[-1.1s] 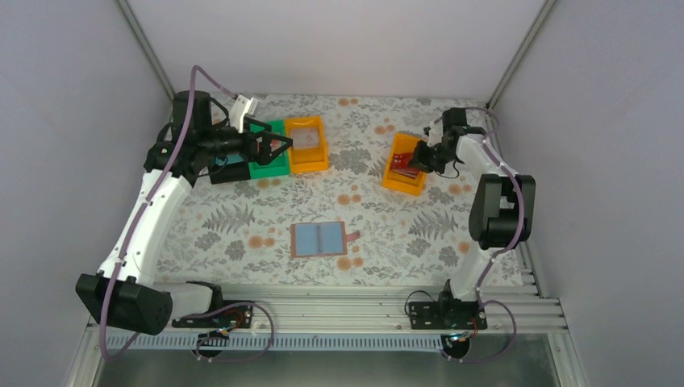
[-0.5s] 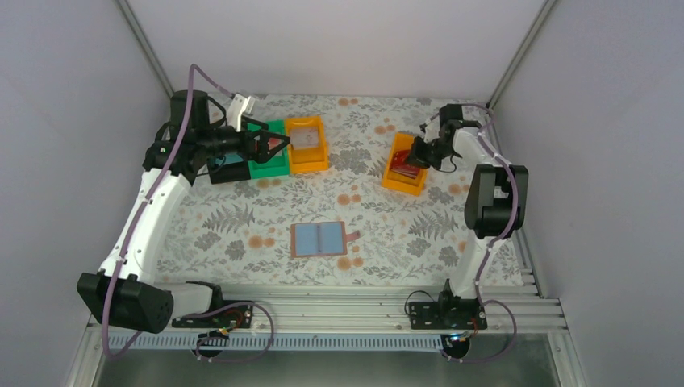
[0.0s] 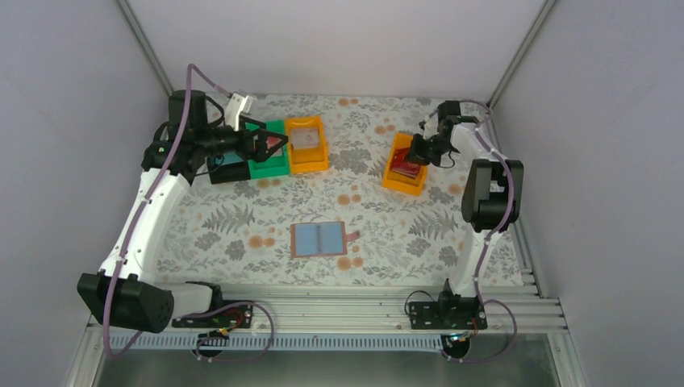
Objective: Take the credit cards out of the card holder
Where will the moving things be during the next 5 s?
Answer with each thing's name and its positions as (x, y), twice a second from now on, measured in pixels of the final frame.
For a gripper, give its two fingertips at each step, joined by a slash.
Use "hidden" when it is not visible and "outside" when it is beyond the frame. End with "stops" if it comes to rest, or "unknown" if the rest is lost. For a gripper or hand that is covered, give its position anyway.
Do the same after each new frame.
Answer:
blue and pink card holder: (320, 238) (320, 238) (320, 238) (320, 238) (320, 238) (320, 238) (322, 237) (323, 234) (321, 222) (320, 194) (318, 181)
robot's left gripper: (266, 127)/(286, 137) (265, 128)/(286, 138) (265, 128)/(286, 139) (265, 200)/(286, 197) (277, 238)/(298, 230) (289, 245)/(305, 238) (295, 244)/(301, 240) (297, 240)/(299, 239) (294, 234)/(305, 229) (299, 207)/(311, 208) (311, 184)/(311, 189)
robot's right gripper: (405, 158)/(406, 159) (410, 156)/(418, 158) (413, 152)/(421, 155) (359, 161)/(369, 161) (328, 237)/(338, 236) (329, 244)/(340, 243) (322, 241)/(328, 241) (316, 238)/(321, 237) (320, 225)/(321, 225) (326, 197)/(327, 197) (327, 187)/(327, 186)

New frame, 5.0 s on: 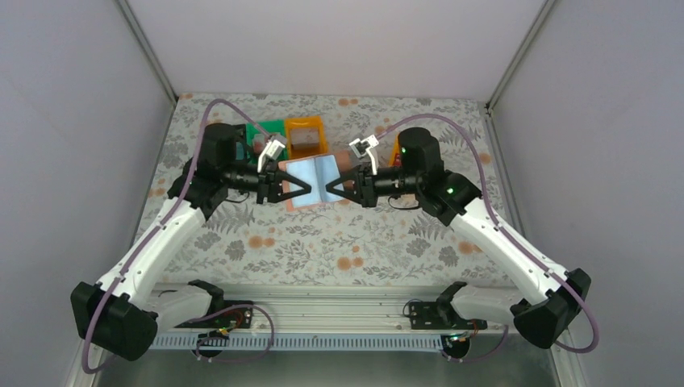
blue and pink card holder: (317, 180) (315, 176) (310, 167) (309, 158) (319, 173) (337, 206) (348, 225) stops
robot's left gripper: (311, 185)/(311, 188) (306, 191)/(306, 192) (289, 175)/(289, 176) (297, 157)/(297, 158) (302, 163)/(302, 164) (284, 169)/(299, 176) (243, 196)/(267, 189) (201, 167)/(233, 161) (185, 176)/(218, 167) (221, 164)/(253, 168) (218, 158)/(251, 164)
robot's right gripper: (327, 187)/(328, 187) (336, 178)/(339, 169) (370, 193)/(373, 155) (354, 184)/(359, 148) (337, 170)/(348, 142) (338, 172)/(338, 172) (354, 221)/(358, 223) (437, 150)/(462, 166) (449, 174)/(479, 184) (435, 174)/(468, 177) (425, 167)/(457, 168)

